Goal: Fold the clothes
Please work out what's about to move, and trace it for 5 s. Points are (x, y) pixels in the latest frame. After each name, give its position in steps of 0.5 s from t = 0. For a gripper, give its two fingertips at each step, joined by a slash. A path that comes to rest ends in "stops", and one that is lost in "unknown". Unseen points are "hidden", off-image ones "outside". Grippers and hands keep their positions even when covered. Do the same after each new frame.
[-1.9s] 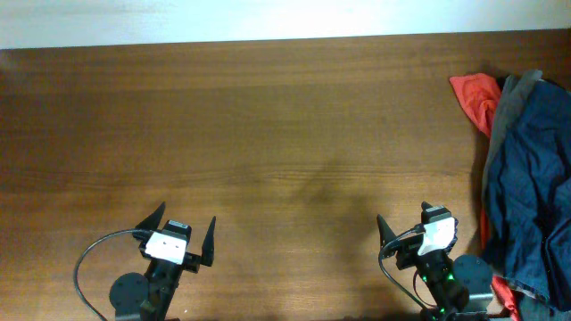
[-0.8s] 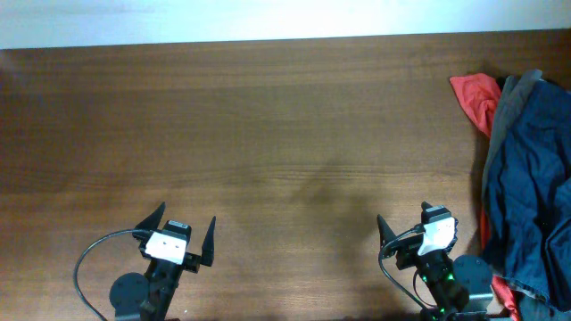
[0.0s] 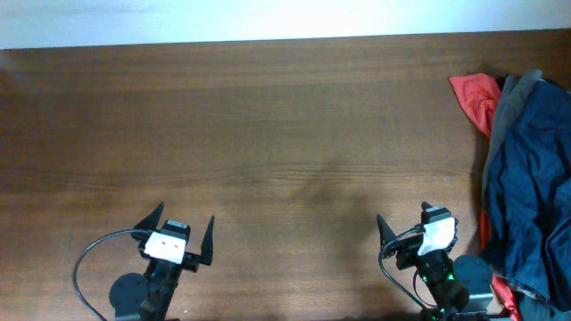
navy blue shorts: (536, 192) (536, 192) (536, 192) (536, 192) (536, 192) (536, 192) (536, 192) (536, 192) (513, 189) (456, 183) (405, 179)
robot's left gripper: (161, 204)/(209, 215) (162, 198)/(210, 212) (127, 153)/(185, 164) (138, 109)/(187, 112) (142, 106)/(190, 110) (137, 105)/(184, 108) (132, 105)/(182, 107) (129, 104)/(180, 106) (125, 102)/(177, 104) (110, 90)/(165, 91) (51, 79)/(118, 74)
robot's right gripper: (380, 217)/(422, 204) (367, 219)/(406, 196) (380, 185)/(421, 168) (391, 105)/(433, 115) (507, 85)/(531, 112) (533, 103)/(543, 116) (545, 100)/(545, 100) (537, 71)/(561, 97) (525, 103)/(526, 104) (469, 56)/(472, 57) (296, 111)/(299, 110)

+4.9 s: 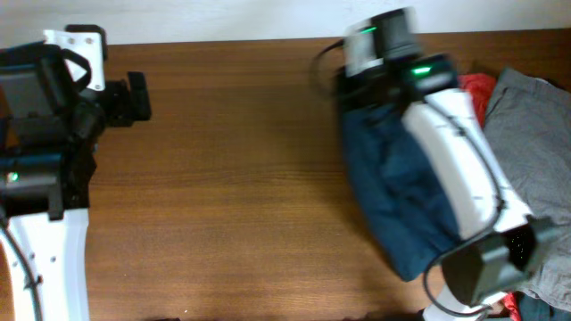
navy blue shorts: (410, 178) (382, 181) (353, 183) (325, 185) (321, 185) (267, 190) (267, 190) (275, 174) stops
robot's left gripper: (71, 80)/(135, 77) (9, 93)/(86, 81) (95, 113)/(149, 107) (189, 170)/(221, 165) (214, 181)/(214, 181) (161, 190)/(161, 190) stops
robot's right gripper: (329, 95)/(332, 94) (200, 205)/(210, 195) (269, 166)/(287, 157) (371, 127)/(392, 133) (399, 125)/(427, 137) (376, 159)/(403, 165) (376, 197)/(380, 198) (394, 101)/(395, 101) (398, 111)/(423, 117) (369, 163)/(387, 172) (376, 153)/(377, 153)

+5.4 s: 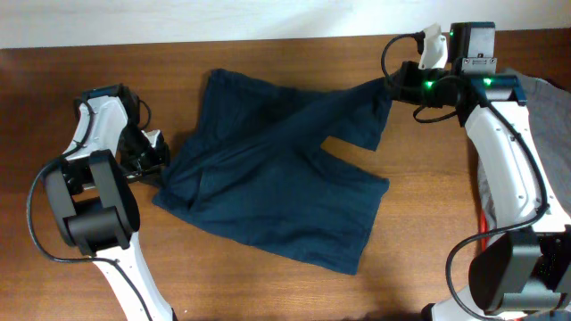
robot's right gripper: (387, 82)/(387, 82) (353, 151)/(353, 151) (318, 145)/(345, 139) (393, 127)/(418, 138) (364, 124)/(374, 130) (358, 64)/(358, 64) (387, 123)/(402, 126) (381, 143)/(401, 149) (368, 154)/(370, 154) (332, 140)/(349, 143) (370, 153)/(390, 164)

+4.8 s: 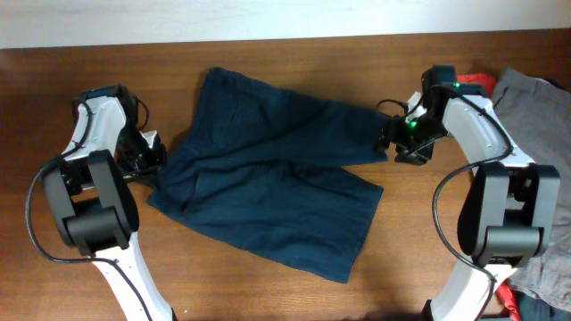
navy blue shorts: (276, 174) (276, 174) (272, 175) (267, 182) (266, 187) (266, 187) (266, 187) (266, 187) (271, 183) (285, 179) (284, 185)
robot's left gripper: (160, 189)/(160, 189) (160, 188)/(160, 188) (160, 189)/(160, 189) (160, 190)/(160, 190) (160, 190)/(160, 190) (160, 190)/(160, 190) (160, 190)/(160, 190) (160, 190)/(160, 190) (160, 190)/(160, 190) (161, 190)/(161, 190) (161, 166)/(169, 164)
robot's right gripper: (374, 149)/(395, 160) (376, 154)/(378, 156) (350, 141)/(350, 141) (277, 203)/(277, 202) (305, 173)/(321, 171) (354, 171)/(369, 174) (342, 189)/(356, 193) (344, 194)/(347, 195) (370, 150)/(370, 150) (415, 72)/(427, 73) (409, 101)/(429, 106)

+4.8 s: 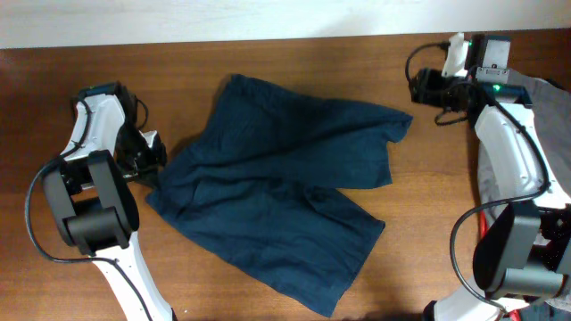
navy blue shorts: (284, 185) (284, 185) (284, 185) (284, 185) (285, 186) (287, 186) (287, 186) (270, 171) (257, 164) (251, 160) (251, 160)
robot's left gripper: (160, 189)/(161, 188) (186, 136)/(195, 137) (204, 139)/(205, 139) (196, 143)/(196, 143) (184, 150)/(184, 150) (209, 108)/(213, 109) (250, 106)/(250, 106) (206, 102)/(206, 102) (176, 114)/(178, 114) (152, 98)/(169, 98) (160, 137)/(175, 135)
robot's right gripper: (411, 85)/(433, 90) (405, 125)/(426, 132) (384, 170)/(389, 172) (374, 165)/(374, 165) (383, 197)/(383, 197) (393, 196)/(395, 197) (396, 173)/(399, 175) (395, 173)/(399, 175) (364, 173)/(382, 176) (343, 145)/(360, 147) (340, 146)/(341, 146)

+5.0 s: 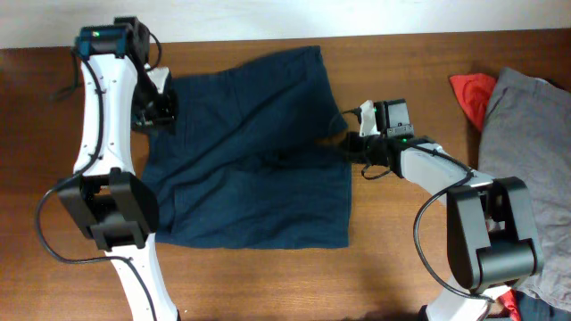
navy blue shorts: (251, 160) (267, 151) (267, 151) (267, 152) (267, 152) (267, 152) (267, 153) (266, 155) (266, 158) (283, 170) (291, 178)
robot's left gripper: (160, 137)/(175, 135) (179, 184)/(187, 182) (158, 176)/(166, 175) (164, 226)/(181, 218) (182, 244)/(194, 235) (181, 259)/(194, 248) (182, 244)/(183, 242) (181, 246)/(181, 246) (181, 248)/(181, 248) (176, 251)/(176, 251) (171, 241)/(171, 241)
robot's right gripper: (340, 146)/(341, 146) (360, 116)/(369, 119) (398, 126)/(416, 133) (395, 175)/(418, 185) (387, 203)/(410, 214) (371, 210)/(397, 217) (367, 213)/(394, 221) (364, 221)/(388, 229) (366, 228)/(367, 228) (404, 229)/(404, 229) (412, 199)/(412, 199)

